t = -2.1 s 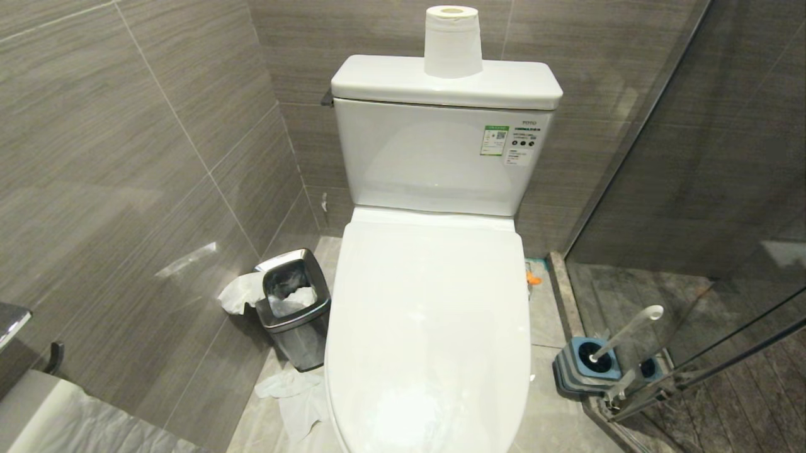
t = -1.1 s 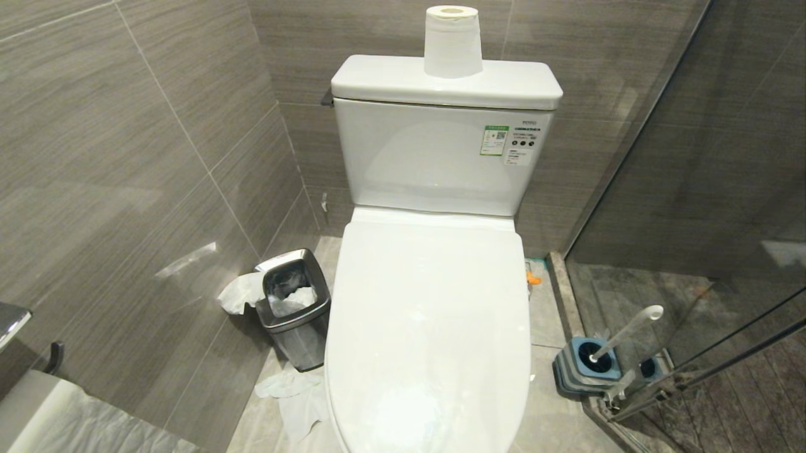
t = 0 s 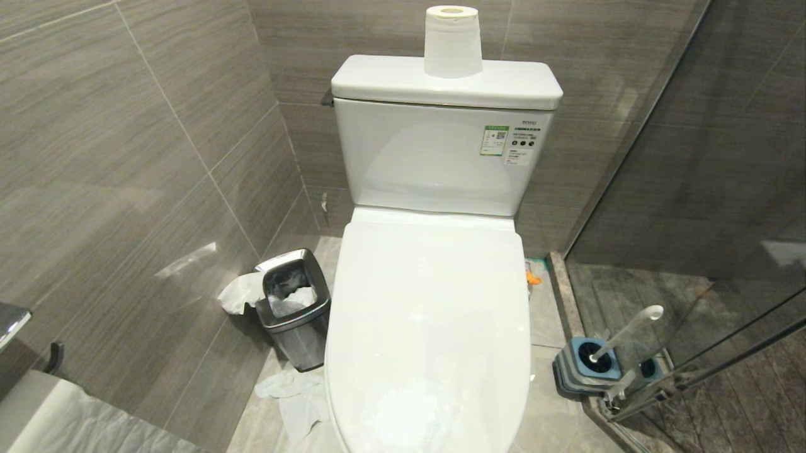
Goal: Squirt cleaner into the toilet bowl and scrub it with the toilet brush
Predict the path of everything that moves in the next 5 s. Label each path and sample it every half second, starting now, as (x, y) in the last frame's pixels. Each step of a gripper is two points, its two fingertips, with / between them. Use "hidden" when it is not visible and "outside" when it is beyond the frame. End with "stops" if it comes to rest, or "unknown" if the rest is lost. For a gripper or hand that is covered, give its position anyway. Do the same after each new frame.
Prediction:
robot's left gripper: outside outside (6, 151)/(8, 152) (125, 95)/(127, 96) (196, 111)/(198, 111) (238, 115)/(239, 116) (249, 150)/(250, 150) (268, 185)/(269, 185) (270, 218)/(271, 219) (278, 234)/(278, 234) (278, 224)/(279, 225)

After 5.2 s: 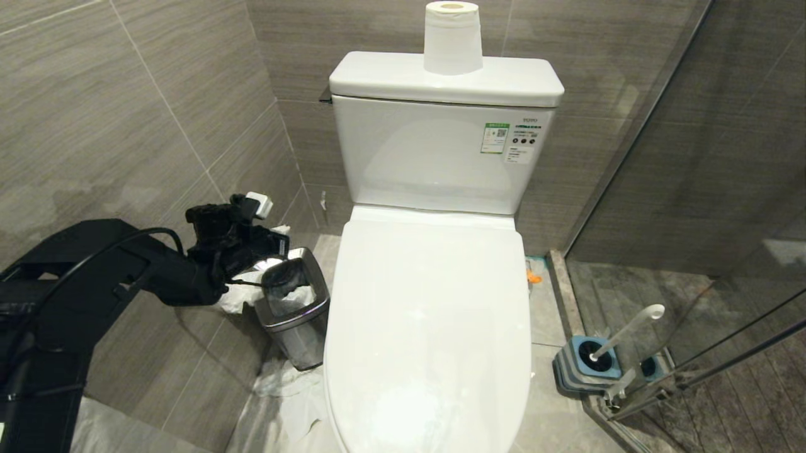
robot's left gripper: (285, 228)/(286, 228) (296, 270)/(297, 270) (295, 289)/(295, 289) (302, 306)/(303, 306) (310, 309)/(310, 309) (304, 320)/(304, 320) (310, 325)/(310, 325) (307, 325)/(307, 324) (311, 346)/(311, 345) (305, 357)/(307, 356) (305, 375)/(312, 371)

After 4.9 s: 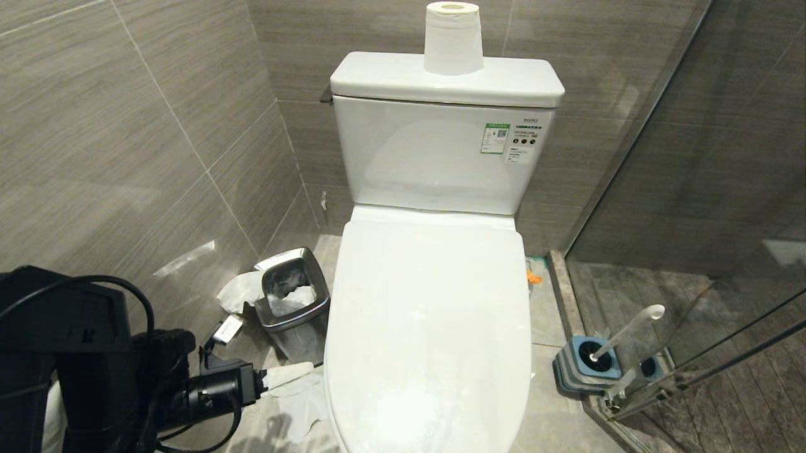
white toilet lid with seat: (428, 337) (428, 337) (428, 337) (430, 339) (431, 341) (432, 342) (431, 339) (434, 335) (437, 319) (439, 286) (441, 253)
robot's left gripper: (305, 373)/(312, 369) (312, 381)/(321, 378) (319, 383)/(330, 382) (330, 388)/(345, 390) (335, 392)/(357, 404) (341, 401)/(359, 406) (345, 388)/(355, 374) (347, 374)/(348, 348) (351, 336)/(342, 297) (350, 294)/(331, 246) (348, 254)/(319, 199)

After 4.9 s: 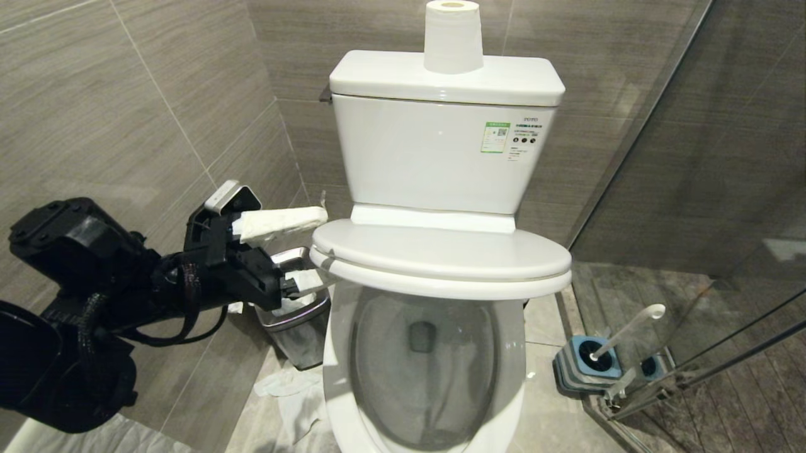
white toilet lid with seat: (441, 260) (443, 233) (443, 214) (445, 180) (445, 153) (447, 136) (447, 126) (446, 120) (445, 115) stops
robot's left gripper: (349, 266)/(324, 213) (349, 231)/(310, 167) (359, 211)/(326, 164) (357, 159)/(328, 118) (355, 121)/(329, 88) (369, 112)/(347, 94) (376, 106)/(360, 82) (374, 111)/(364, 88) (372, 135)/(372, 123) (366, 147)/(378, 139) (356, 142)/(375, 135)

